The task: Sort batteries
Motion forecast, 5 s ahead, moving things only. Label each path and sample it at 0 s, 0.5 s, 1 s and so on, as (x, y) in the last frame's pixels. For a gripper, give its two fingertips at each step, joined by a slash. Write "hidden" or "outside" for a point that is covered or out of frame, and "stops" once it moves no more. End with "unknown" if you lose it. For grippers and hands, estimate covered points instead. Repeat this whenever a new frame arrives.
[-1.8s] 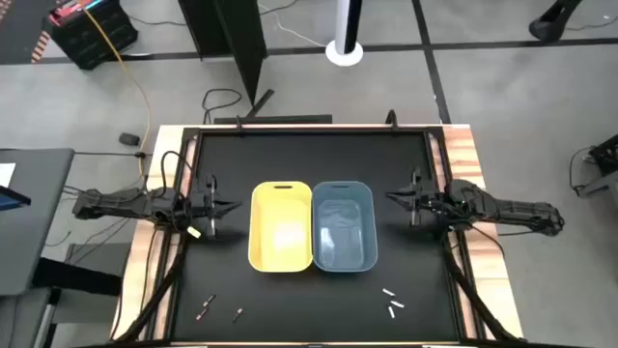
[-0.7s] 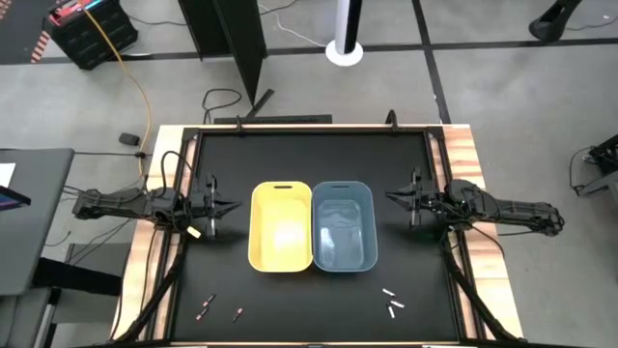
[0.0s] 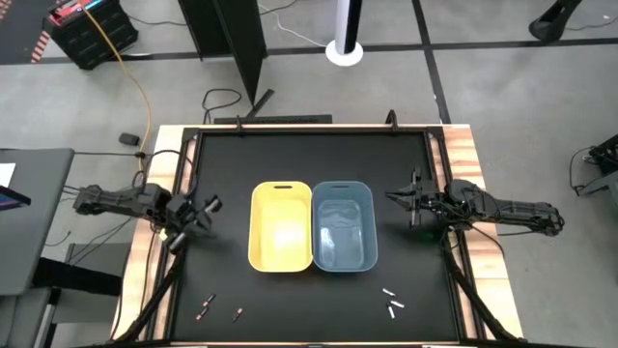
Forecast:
left gripper: (208, 237)/(214, 232) (212, 266)/(218, 257) (217, 296)/(221, 281) (223, 309)/(227, 293) (230, 318)/(233, 302) (231, 320)/(234, 305) (232, 319)/(233, 306) (236, 317)/(233, 309) (238, 315)/(234, 311) (238, 313)/(235, 309) (249, 304)/(246, 300)

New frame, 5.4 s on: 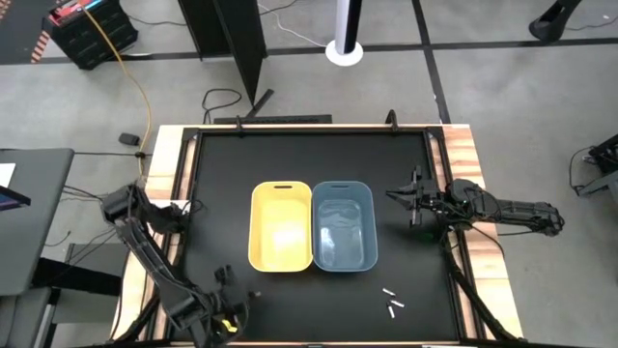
black and copper battery: (256, 294) (272, 250) (276, 241) stops
left gripper: (257, 296)/(255, 292) (273, 253)/(271, 248) (263, 254)/(258, 242) (246, 265)/(238, 246) (220, 293)/(210, 277) (213, 304)/(204, 292) (213, 303)/(205, 294) (212, 303)/(206, 296) (211, 303)/(207, 298) (216, 290)/(211, 285) (220, 278)/(216, 273)

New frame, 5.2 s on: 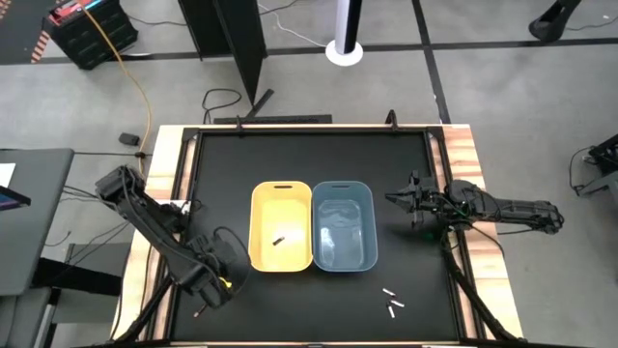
left gripper: (222, 273)/(218, 268) (225, 268)/(221, 264) (228, 264)/(224, 260) (230, 261)/(227, 257) (230, 261)/(227, 257) (231, 261)/(228, 257) (230, 261)/(228, 257) (229, 252)/(226, 248) (239, 245)/(236, 240) (255, 243)/(253, 238) (271, 245)/(269, 236)

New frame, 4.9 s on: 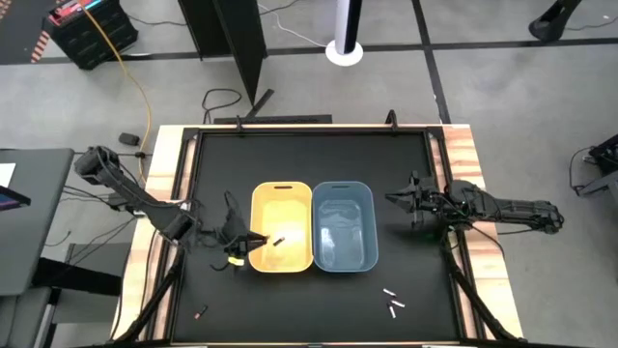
black and copper battery: (266, 238) (279, 249) stops
left gripper: (267, 242)/(267, 237) (254, 251)/(246, 234) (216, 294)/(207, 278) (206, 312)/(196, 299) (205, 312)/(195, 300) (204, 313)/(196, 302) (205, 316)/(198, 307) (203, 315)/(199, 309) (203, 314)/(199, 309) (208, 309)/(204, 304) (216, 302)/(212, 298)

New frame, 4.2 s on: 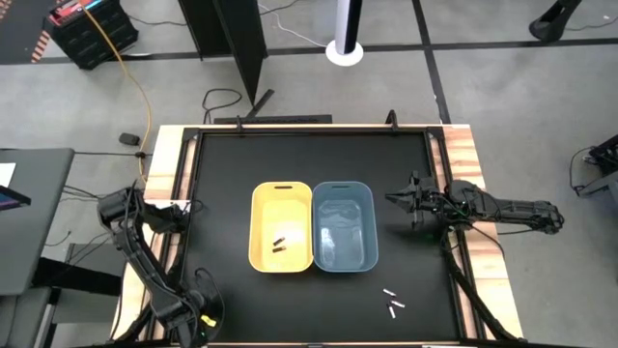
black and copper battery: (277, 241) (277, 241) (277, 241) (277, 241) (278, 241) (280, 243) (283, 247) (290, 256) (292, 261) stops
black and copper battery: (279, 249) (279, 249) (279, 249) (279, 249) (279, 250) (280, 251) (282, 254) (286, 263) stops
black and copper battery: hidden hidden hidden hidden (242, 273) (261, 252) (274, 237) (275, 236) (274, 237) (271, 241) (270, 242)
left gripper: (203, 313)/(199, 308) (211, 306)/(207, 302) (219, 300)/(215, 295) (230, 289)/(227, 285) (245, 274)/(242, 269) (263, 247)/(256, 236) (273, 226)/(264, 213) (268, 222)/(259, 209) (268, 209)/(258, 196) (273, 204)/(263, 191) (275, 203)/(265, 190)
right gripper: (384, 195)/(384, 197) (384, 195)/(384, 197) (384, 195)/(384, 197) (384, 195)/(384, 197) (385, 196)/(385, 198) (387, 200)/(388, 204) (389, 205)/(391, 213) (372, 215)/(374, 229) (391, 244)/(388, 260) (395, 282)/(387, 296) (393, 285)/(385, 298)

